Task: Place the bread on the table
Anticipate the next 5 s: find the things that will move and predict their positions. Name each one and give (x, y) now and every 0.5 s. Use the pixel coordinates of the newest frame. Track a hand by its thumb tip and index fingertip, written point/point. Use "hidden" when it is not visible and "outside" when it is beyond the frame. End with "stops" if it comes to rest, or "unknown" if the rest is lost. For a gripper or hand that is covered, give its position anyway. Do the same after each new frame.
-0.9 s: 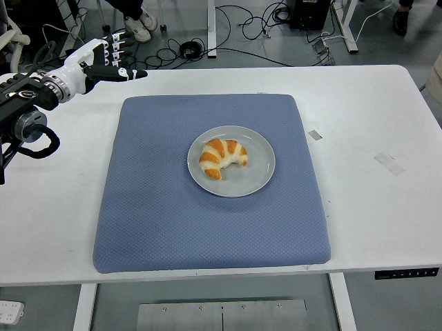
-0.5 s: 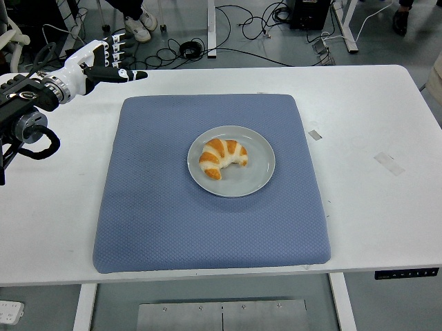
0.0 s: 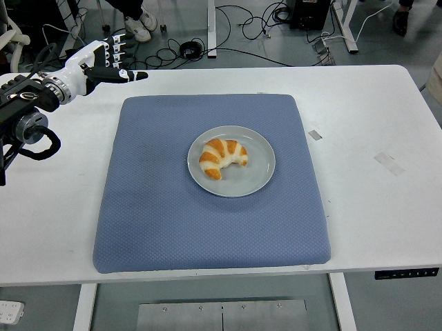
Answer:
black and white robot hand: (148, 75)/(126, 34) (148, 75)/(126, 34) (179, 70)/(170, 24) (220, 106)/(234, 51) (223, 134)/(247, 82) (223, 154)/(252, 107) (226, 161)/(253, 118) (225, 168)/(249, 130) (224, 172)/(246, 137) (228, 168)/(243, 148) (228, 157)/(239, 145)

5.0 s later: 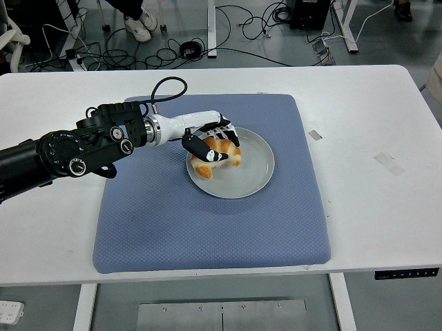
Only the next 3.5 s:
croissant bread: (215, 155) (184, 114) (158, 121) (147, 137) (150, 139) stops
black and white robot hand: (228, 157)/(239, 145) (196, 113)/(205, 100) (170, 119)/(178, 105) (158, 133)/(166, 112) (159, 123)/(162, 87) (148, 89)/(140, 46) (128, 54)/(110, 11) (117, 46)/(95, 4)

